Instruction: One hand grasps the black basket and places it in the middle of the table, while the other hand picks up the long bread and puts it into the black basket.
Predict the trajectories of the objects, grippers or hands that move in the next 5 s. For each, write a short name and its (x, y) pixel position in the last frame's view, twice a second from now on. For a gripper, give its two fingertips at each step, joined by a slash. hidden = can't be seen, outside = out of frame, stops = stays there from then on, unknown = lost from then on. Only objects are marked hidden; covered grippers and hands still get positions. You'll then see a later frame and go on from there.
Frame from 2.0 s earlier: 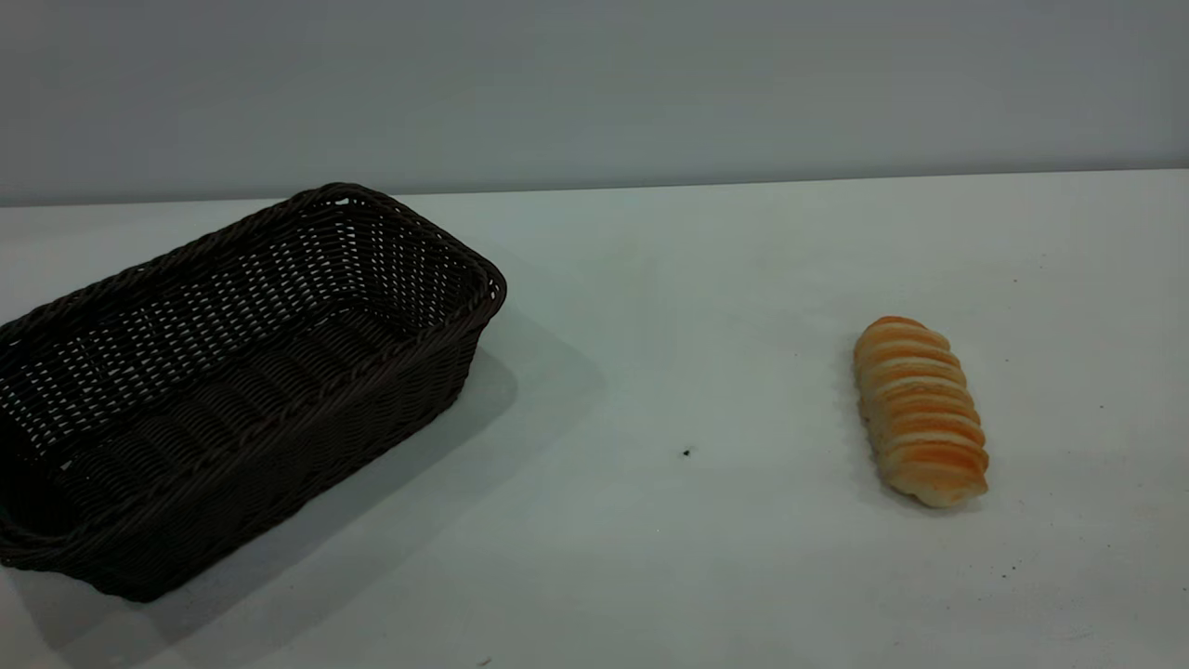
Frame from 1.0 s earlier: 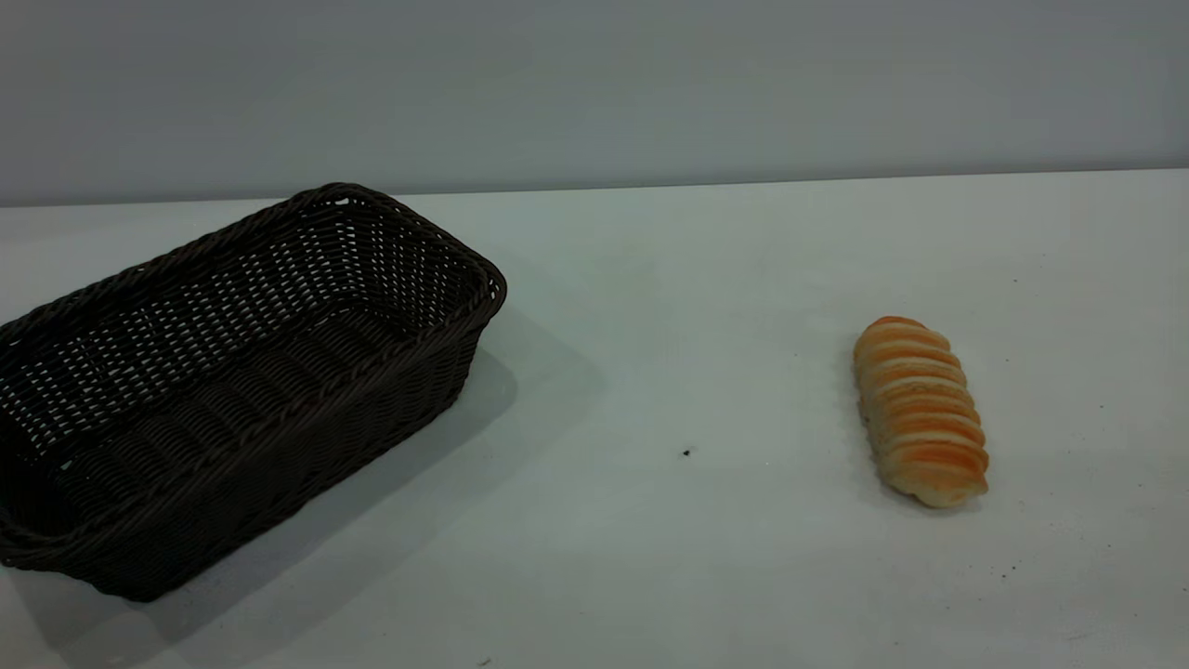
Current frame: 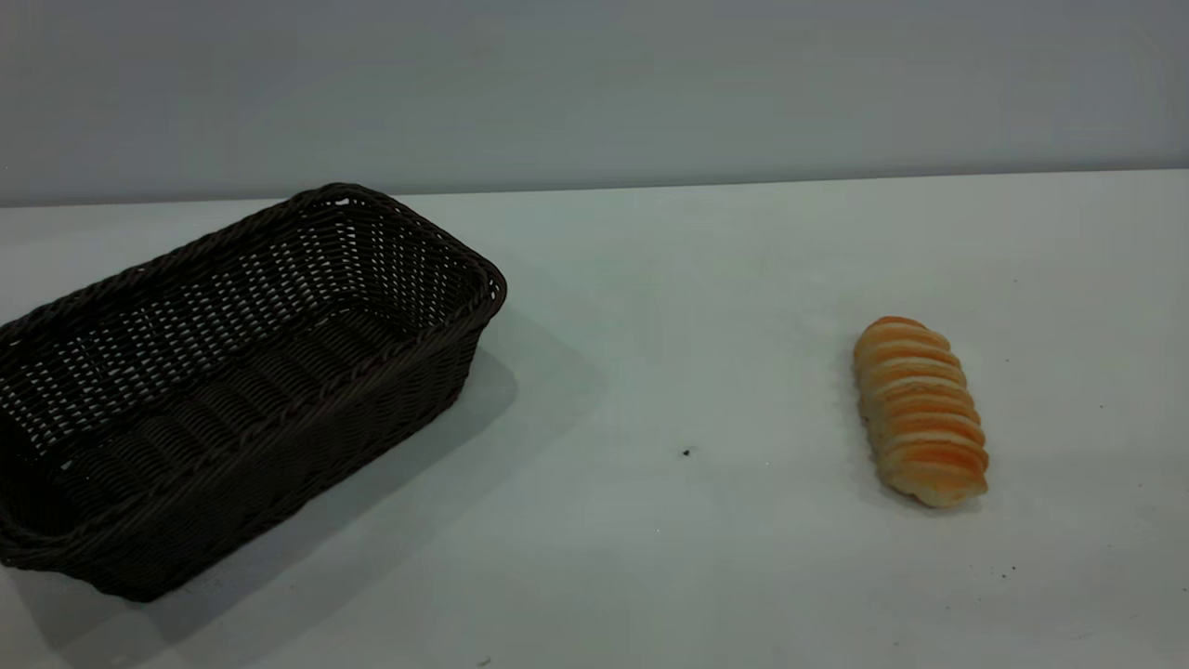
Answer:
black wicker basket: (238, 387) (238, 387) (238, 387) (238, 387) (241, 385) (246, 383) (308, 350) (445, 344) (524, 376) (537, 405) (539, 409)
robot's left gripper: outside outside outside outside outside/(0, 422) outside/(59, 465) (39, 467)/(74, 454) (217, 360)/(242, 354) (316, 420)/(338, 419) (304, 409)/(341, 411) (259, 293)/(346, 294)
robot's right gripper: outside outside outside outside outside outside outside outside outside outside (1092, 257)/outside

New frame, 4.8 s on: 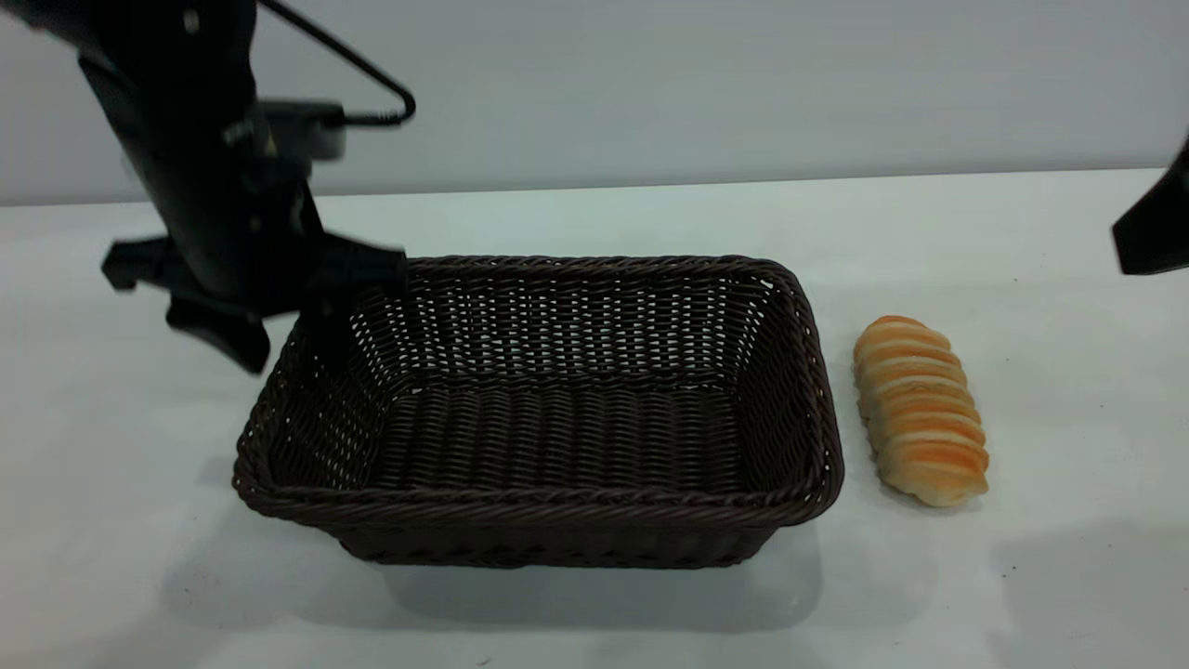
long ridged bread: (921, 411) (921, 411) (921, 411) (921, 411) (927, 397) (937, 227) (695, 235) (675, 315) (656, 395) (646, 433) (646, 433)
robot's left gripper: (270, 364)/(349, 367) (199, 143)/(296, 145) outside outside outside outside outside outside outside outside outside
robot's right gripper: (1142, 246)/outside (1015, 311)/(1114, 300) (940, 402)/(1024, 392) (928, 426)/(982, 420) (957, 419)/(961, 418) (968, 238)/(972, 236) (705, 250)/(709, 248) (665, 316)/(715, 285) (874, 155)/(931, 134) outside outside

